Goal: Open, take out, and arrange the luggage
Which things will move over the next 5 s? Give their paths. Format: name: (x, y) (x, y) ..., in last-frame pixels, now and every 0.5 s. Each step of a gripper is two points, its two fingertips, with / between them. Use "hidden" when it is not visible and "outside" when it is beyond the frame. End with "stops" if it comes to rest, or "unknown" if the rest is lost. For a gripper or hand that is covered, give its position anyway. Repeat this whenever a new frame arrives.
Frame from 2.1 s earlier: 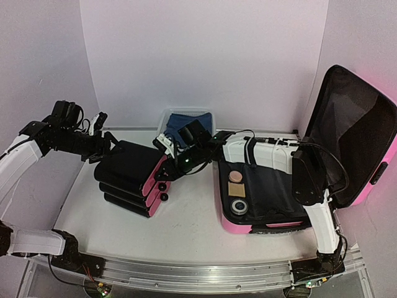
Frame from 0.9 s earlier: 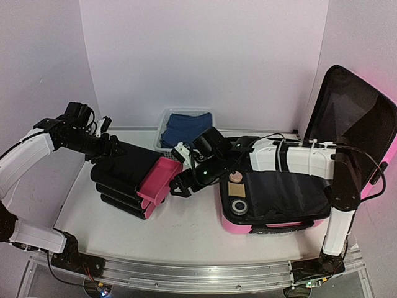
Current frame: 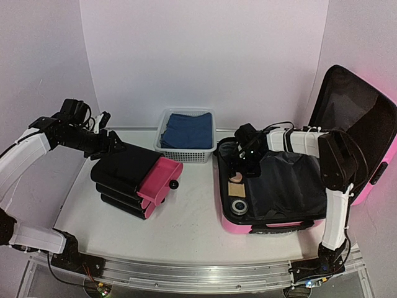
pink top drawer: (158, 179) (158, 179) (158, 179) (158, 179) (158, 179) (158, 179) (159, 180) (159, 180) (157, 179) (150, 177) (140, 172)
round peach compact: (235, 176) (236, 177) (236, 177) (234, 173) (176, 168) (157, 180) (158, 186) (160, 186) (159, 185) (154, 183) hidden
robot's left gripper: (112, 153)/(126, 148) (113, 153)/(126, 148) (113, 153)/(126, 149) (113, 153)/(126, 148) (113, 153)/(126, 148) (112, 153)/(124, 149) (112, 153)/(124, 149) (98, 151)/(111, 144) (99, 156)/(112, 150) (101, 163)/(113, 157) (101, 165)/(113, 159)
robot's right gripper: (230, 177)/(246, 177) (229, 176)/(243, 176) (229, 177)/(243, 177) (235, 167)/(247, 167) (169, 168)/(180, 161) (151, 179)/(161, 170) (149, 179)/(165, 166) (167, 179)/(186, 166) (181, 192)/(197, 183) (161, 186)/(177, 178) (150, 182)/(169, 174)

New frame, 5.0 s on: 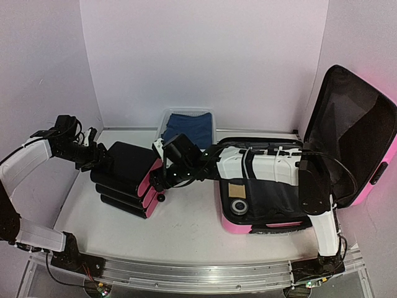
pink middle drawer: (142, 184) (142, 184) (143, 184) (144, 185) (158, 189) (163, 191) stops
square tan compact: (237, 191) (237, 191) (237, 191) (237, 191) (237, 191) (237, 191) (237, 191) (237, 191) (236, 191) (227, 186) (206, 172)
robot's left gripper: (101, 165)/(113, 159) (101, 166)/(113, 160) (101, 166)/(113, 160) (101, 167)/(113, 161) (101, 167)/(114, 161) (101, 167)/(114, 161) (97, 154)/(111, 148) (94, 150)/(108, 147) stops
robot's right gripper: (150, 183)/(169, 174) (157, 193)/(169, 182) (157, 193)/(166, 185) (158, 191)/(163, 187) (174, 199)/(179, 194) (180, 197)/(197, 185) (230, 161)/(254, 163) (233, 185)/(249, 187) (228, 188)/(245, 192) (226, 191)/(243, 193) (228, 177)/(245, 178)

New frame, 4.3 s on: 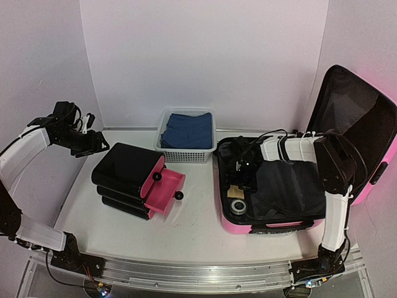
pink middle drawer: (163, 191) (163, 191) (163, 191) (163, 191) (164, 191) (164, 191) (164, 191) (163, 190) (152, 186) (142, 183) (142, 183)
square tan compact: (236, 191) (215, 177) (194, 164) (169, 168) (170, 173) (170, 182) (169, 186) (167, 185) (159, 183) hidden hidden
robot's left gripper: (94, 151)/(108, 147) (93, 150)/(108, 146) (93, 149)/(107, 145) (93, 151)/(107, 147) (94, 150)/(108, 146) (94, 150)/(108, 146) (93, 151)/(108, 146) (104, 160)/(117, 154) stops
robot's right gripper: (226, 191)/(243, 194) (229, 189)/(245, 191) (212, 159)/(227, 157) (164, 171)/(175, 165) (166, 181)/(176, 174) (166, 181)/(179, 173) (181, 174)/(194, 169) (183, 185)/(193, 182) (169, 178)/(179, 177) (160, 181)/(169, 181) (168, 190)/(182, 182)

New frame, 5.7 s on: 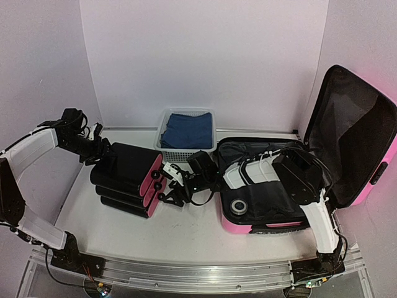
pink top drawer: (139, 171) (136, 174) (134, 178) stops
pink bottom drawer: (144, 193) (141, 195) (140, 199) (140, 199) (140, 200) (140, 200) (150, 206) (158, 211) stops
robot's left gripper: (104, 160)/(116, 155) (98, 156)/(112, 152) (104, 156)/(116, 152) (108, 160)/(118, 155) (108, 160)/(118, 156) (108, 160)/(118, 155) (107, 160)/(118, 155) (107, 160)/(118, 156) (98, 156)/(112, 152) (84, 138)/(101, 135) (86, 140)/(103, 136)
robot's right gripper: (164, 201)/(170, 188) (157, 202)/(164, 189) (154, 215)/(163, 196) (156, 218)/(164, 201) (155, 214)/(161, 203) (153, 212)/(158, 204) (161, 217)/(164, 210) (169, 227)/(177, 211) (175, 203)/(191, 177) (232, 172)/(256, 163) (235, 200)/(254, 199)

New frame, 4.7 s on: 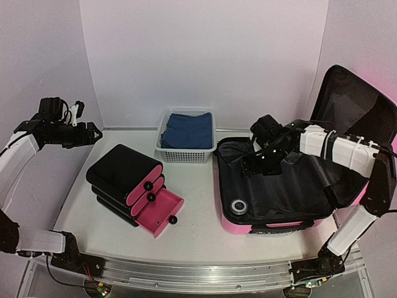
round silver-rimmed jar: (239, 207) (239, 207) (239, 207) (239, 207) (222, 190) (195, 188) (166, 204) stops
robot's left gripper: (85, 138)/(101, 135) (86, 140)/(103, 136) (86, 140)/(103, 136) (87, 140)/(103, 136) (87, 140)/(103, 136) (93, 145)/(108, 140) (99, 152)/(112, 147) (99, 155)/(112, 150) (98, 155)/(112, 151) (101, 157)/(114, 152) (104, 162)/(116, 157)
robot's right gripper: (241, 176)/(262, 174) (232, 202)/(252, 202) (231, 209)/(251, 204) (230, 212)/(246, 207) (234, 190)/(249, 185) (185, 191)/(197, 184) (161, 211)/(173, 202) (161, 208)/(173, 199) (162, 208)/(178, 197) (177, 213)/(183, 207) (166, 207)/(174, 203)

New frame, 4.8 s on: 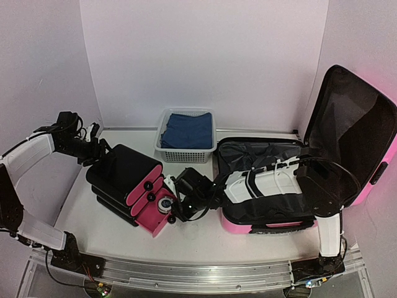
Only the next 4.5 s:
black drawer organizer: (125, 184) (124, 183) (123, 183) (123, 183) (121, 180) (118, 174) (109, 159) (105, 153) stops
pink top drawer: (134, 178) (133, 178) (133, 177) (133, 177) (130, 173) (127, 167) (118, 150) (114, 143) stops
pink middle drawer: (137, 189) (137, 189) (136, 188) (136, 188) (134, 185) (130, 178) (121, 161) (117, 154) stops
pink bottom drawer: (157, 210) (149, 205) (140, 199) (138, 198) (136, 194) (133, 188) (123, 171) (120, 165) stops
robot's left gripper: (102, 160)/(115, 154) (104, 162)/(116, 157) (102, 162)/(114, 156) (96, 141)/(109, 136) (130, 163)/(147, 175) (123, 171)/(137, 185) (110, 144)/(123, 150) (119, 127)/(136, 132) (66, 53)/(88, 51) (67, 72)/(90, 70)
robot's right gripper: (173, 213)/(180, 208) (159, 202)/(167, 198) (155, 198)/(171, 193) (167, 192)/(189, 179) (208, 154)/(231, 143) (209, 156)/(231, 144) (214, 154)/(236, 142) (252, 141)/(274, 138) (302, 105)/(327, 104) (317, 106)/(342, 105)

